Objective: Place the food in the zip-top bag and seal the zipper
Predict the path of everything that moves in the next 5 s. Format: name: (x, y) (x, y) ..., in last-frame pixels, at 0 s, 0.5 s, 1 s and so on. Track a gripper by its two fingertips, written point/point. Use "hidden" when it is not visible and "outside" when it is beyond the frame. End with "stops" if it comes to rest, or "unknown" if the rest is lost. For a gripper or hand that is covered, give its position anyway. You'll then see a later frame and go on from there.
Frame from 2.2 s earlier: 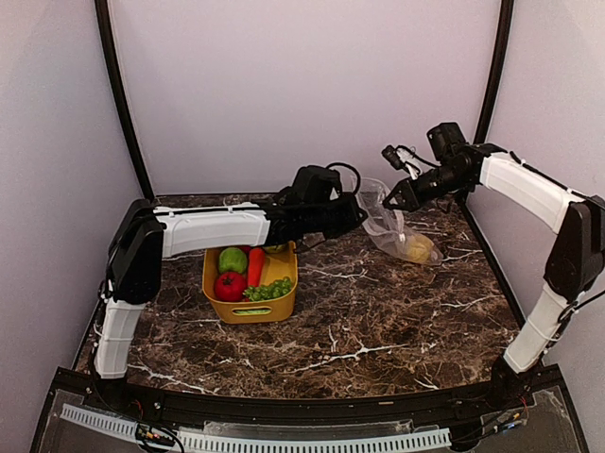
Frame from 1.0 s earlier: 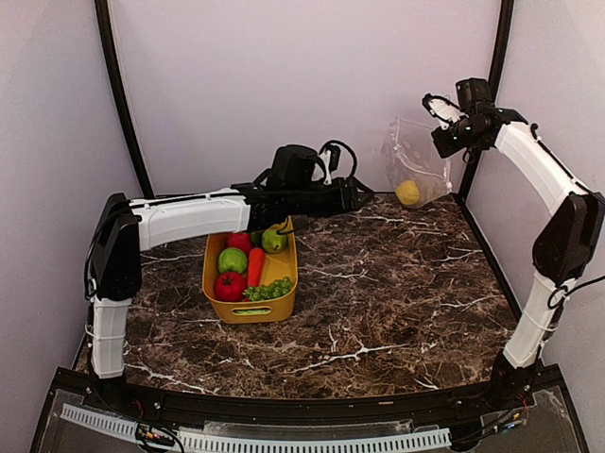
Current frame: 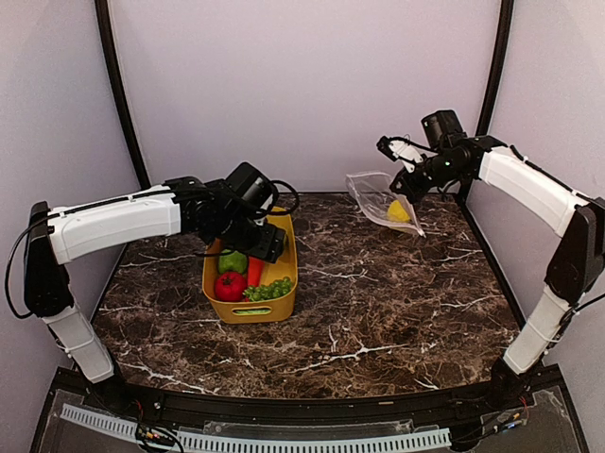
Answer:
clear zip-top bag: (384, 202) (383, 208) (383, 214) (383, 216) stops
yellow lemon: (399, 211) (396, 214) (394, 216) (393, 217) (392, 218) (392, 218) (392, 218) (392, 218) (392, 218) (392, 220) (388, 223)
green pear: (274, 241) (274, 241) (274, 241) (275, 241) (277, 241) (278, 241) (279, 242) (281, 242) (282, 242) (274, 238) (306, 210)
robot's left gripper: (253, 243)/(282, 251) (243, 260)/(270, 267) (247, 274)/(272, 281) (266, 237)/(288, 238) (268, 240)/(288, 240) (267, 243)/(286, 243) (274, 249)/(282, 249) (264, 230)/(290, 227) (271, 238)/(295, 233) (265, 235)/(288, 230) (275, 204)/(296, 200)
robot's right gripper: (392, 189)/(392, 188) (390, 203)/(390, 202) (389, 203)/(390, 203) (389, 206)/(390, 206) (389, 206)/(390, 206) (389, 207)/(389, 206) (389, 207)/(389, 206) (389, 207)/(389, 206) (389, 207)/(389, 207) (390, 209)/(390, 209) (384, 212)/(385, 212)

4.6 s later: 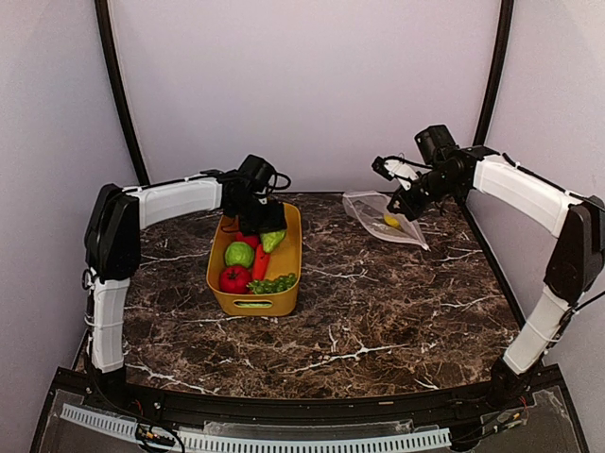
clear zip-top bag: (384, 218) (379, 219) (374, 223) (375, 223) (381, 218) (382, 217) (383, 215) (380, 212) (376, 211) (374, 213) (371, 215)
yellow lemon: (392, 220) (388, 223) (379, 226) (371, 236) (372, 244) (383, 249) (395, 255) (395, 249) (394, 248) (391, 248) (387, 248)
green pear: (272, 237) (312, 205) (342, 187) (365, 191) (378, 195) (376, 200) (374, 206) (394, 246) (393, 246) (389, 247) (385, 249)
robot's left gripper: (262, 231)/(285, 227) (285, 198)/(305, 197) (339, 180)/(356, 183) (357, 176)/(376, 184) (367, 185)/(390, 198) (357, 172)/(383, 183) (349, 193)/(383, 208) (336, 172)/(371, 186) (306, 190)/(327, 190) (322, 196)/(338, 190) (337, 223)/(349, 218)
robot's right gripper: (389, 209)/(390, 208) (383, 211)/(384, 211) (371, 203)/(372, 203) (372, 206)/(373, 205) (384, 196)/(384, 196) (386, 192)/(386, 191) (389, 186)/(389, 186) (381, 189)/(382, 189) (378, 185)/(378, 184) (363, 194)/(364, 193) (367, 190)/(367, 189)

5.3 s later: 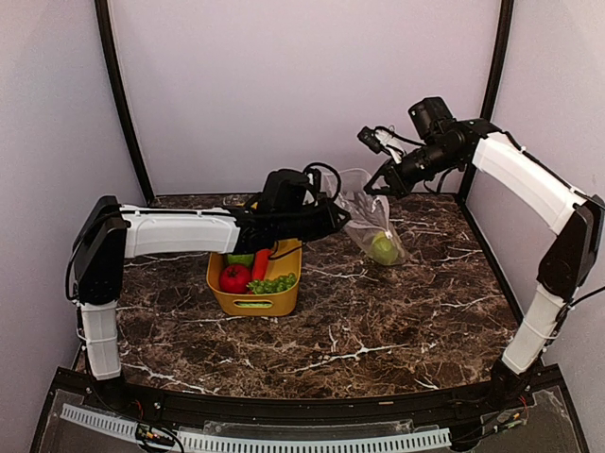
clear zip-top bag: (369, 215) (371, 214) (373, 202) (383, 187) (387, 187) (381, 208) (378, 214) (377, 214) (378, 216) (376, 222) (375, 228)
yellow lemon: (386, 247) (383, 243) (378, 234) (373, 222) (375, 214) (377, 216) (378, 217) (378, 216) (378, 216) (375, 220) (374, 226)
green pear: (383, 249) (382, 246) (380, 237) (379, 225) (382, 220) (383, 228) (384, 230) (384, 229) (385, 230) (382, 233) (381, 238)
robot's left gripper: (346, 219)/(349, 217) (341, 209)/(341, 208) (340, 205)/(340, 205) (318, 207)/(338, 204) (262, 228)/(284, 227) (248, 252)/(270, 254) (233, 261)/(259, 267) (225, 268)/(252, 278) (231, 265)/(251, 274) (234, 250)/(254, 256) (224, 261)/(252, 270)
robot's right gripper: (366, 191)/(367, 190) (378, 190)/(378, 190) (394, 155)/(395, 154) (404, 151)/(404, 151) (419, 142)/(420, 141) (396, 178)/(397, 177) (387, 193)/(387, 193) (384, 194)/(385, 194) (386, 196)/(386, 196) (384, 209)/(385, 208) (382, 220)/(383, 219)

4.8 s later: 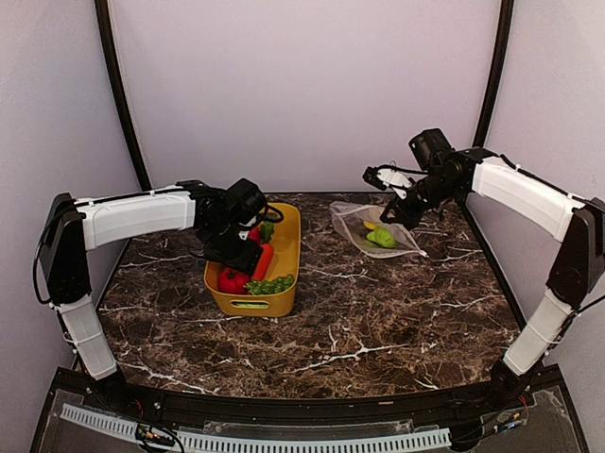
clear zip-top bag: (375, 229) (374, 227) (374, 227) (374, 227) (374, 226) (370, 220) (368, 216) (366, 220) (377, 204) (392, 200) (406, 195)
yellow lemon: (374, 226) (374, 224) (373, 225) (373, 225) (373, 224) (366, 228) (364, 228) (359, 226) (361, 226) (371, 225) (382, 223)
green pear: (381, 238) (380, 237) (380, 238) (380, 238) (380, 237) (373, 240) (370, 241) (369, 240) (371, 237) (385, 233) (398, 230)
red tomato: (233, 280) (232, 280) (232, 277) (245, 236) (305, 187) (344, 191) (365, 200) (373, 241) (381, 234) (396, 230) (410, 226)
robot's left gripper: (226, 260)/(254, 270) (224, 265)/(251, 277) (226, 269)/(249, 279) (231, 222)/(255, 229) (293, 176)/(311, 178) (350, 183)/(367, 189) (346, 185)/(367, 192) (342, 167)/(369, 178) (282, 182)/(318, 197) (257, 206)/(292, 220) (236, 215)/(269, 225)
robot's right gripper: (382, 219)/(383, 219) (382, 215)/(382, 214) (381, 217)/(382, 216) (381, 217)/(382, 216) (381, 213)/(382, 212) (372, 196)/(373, 196) (375, 187)/(375, 186) (372, 191)/(372, 191) (400, 173)/(401, 173) (405, 176)/(406, 175) (406, 180)/(407, 180)

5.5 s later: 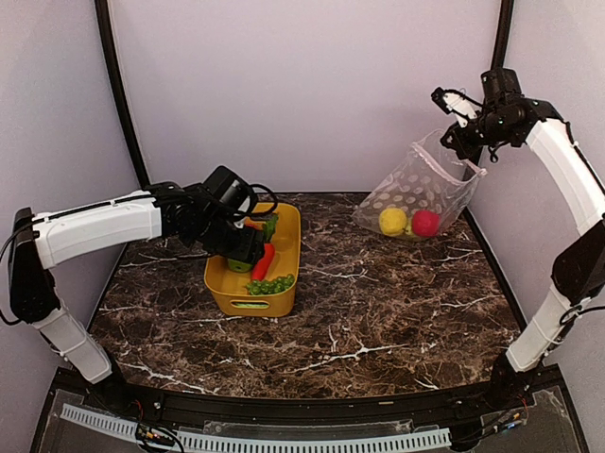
clear zip-top bag: (421, 192) (424, 210) (420, 219) (418, 221) (417, 222) (414, 223) (394, 224) (383, 224) stops
yellow lemon: (392, 222) (408, 234) (406, 240) (406, 240) (406, 240) (404, 241) (397, 240) (388, 240) stops
green pear: (411, 226) (424, 240) (423, 246) (423, 246) (423, 248) (422, 249) (419, 252) (409, 254) stops
red tomato: (424, 223) (431, 244) (426, 253) (424, 255) (424, 256) (420, 257) (405, 260) (392, 259) stops
green grape bunch: (270, 285) (270, 285) (270, 285) (272, 285) (271, 279) (261, 245) (269, 197) (326, 168) (363, 184) (364, 191) (369, 248)
robot's left gripper: (237, 248)/(263, 253) (240, 268)/(264, 276) (239, 278)/(266, 287) (246, 289)/(264, 295) (255, 286)/(259, 287) (256, 234)/(260, 235) (258, 194)/(262, 194) (321, 168)/(324, 169) (365, 181)/(368, 182) (356, 186)/(369, 188) (358, 178)/(378, 180)
robot's right gripper: (441, 143)/(442, 142) (431, 178)/(432, 177) (424, 179)/(425, 179) (421, 183)/(421, 182) (419, 185)/(420, 185) (415, 186)/(416, 185) (387, 188)/(388, 187) (371, 179)/(371, 178) (369, 181)/(369, 181) (371, 180)/(371, 179) (377, 177)/(378, 176)

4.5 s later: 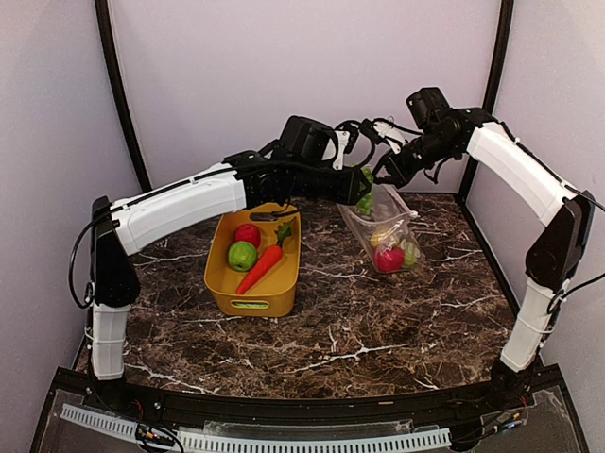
clear zip-top bag: (383, 225) (382, 224) (400, 207) (400, 214) (399, 219) (398, 220) (398, 222) (399, 223) (403, 219) stops
yellow lemon: (385, 241) (386, 241) (389, 232) (395, 225) (399, 221) (398, 222) (398, 222) (398, 222) (396, 223) (393, 231) (390, 233)
green pear: (406, 254) (406, 253) (411, 246) (417, 239) (420, 235) (420, 236) (420, 237) (420, 237) (417, 237) (414, 238) (413, 239)
red tomato: (389, 259) (390, 260) (402, 250) (408, 247) (411, 246) (410, 246) (410, 247) (410, 247) (413, 246) (416, 249) (415, 251)
green grape bunch: (364, 191) (370, 249) (380, 238) (385, 240) (388, 242) (388, 242) (388, 243) (388, 244) (391, 244) (394, 247) (393, 249)
red apple: (247, 236) (247, 236) (247, 236) (247, 236) (248, 236) (250, 237) hidden hidden hidden (256, 239) (265, 237)
robot's left gripper: (356, 186)/(369, 188) (358, 178)/(378, 180) (318, 191)/(339, 198) (256, 239)/(276, 247) (237, 248)/(257, 256) (252, 282)/(266, 291) (255, 290)/(266, 303) (253, 284)/(262, 298) (261, 274)/(270, 288) (261, 293)/(265, 307) (261, 289)/(264, 303)
robot's right gripper: (371, 180)/(371, 179) (377, 177)/(378, 176) (409, 156)/(410, 156) (403, 175)/(404, 175) (392, 189)/(392, 189) (391, 190)/(391, 189) (394, 192)/(394, 191) (397, 194)/(398, 194) (403, 186)/(404, 185) (407, 182)/(408, 181) (409, 183)/(409, 183)

